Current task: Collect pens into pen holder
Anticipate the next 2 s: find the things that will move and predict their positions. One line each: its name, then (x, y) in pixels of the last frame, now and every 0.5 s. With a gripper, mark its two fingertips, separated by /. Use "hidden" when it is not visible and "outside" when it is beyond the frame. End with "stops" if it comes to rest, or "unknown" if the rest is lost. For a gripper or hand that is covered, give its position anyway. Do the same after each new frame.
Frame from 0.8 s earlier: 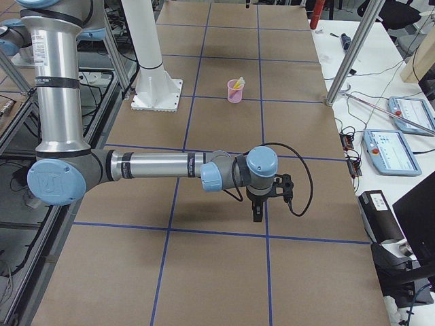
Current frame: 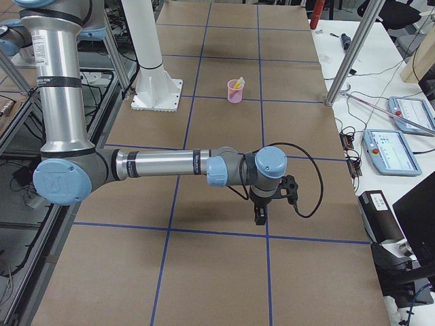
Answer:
robot's right gripper: (255, 197)/(258, 220) (250, 203)/(251, 226) stops

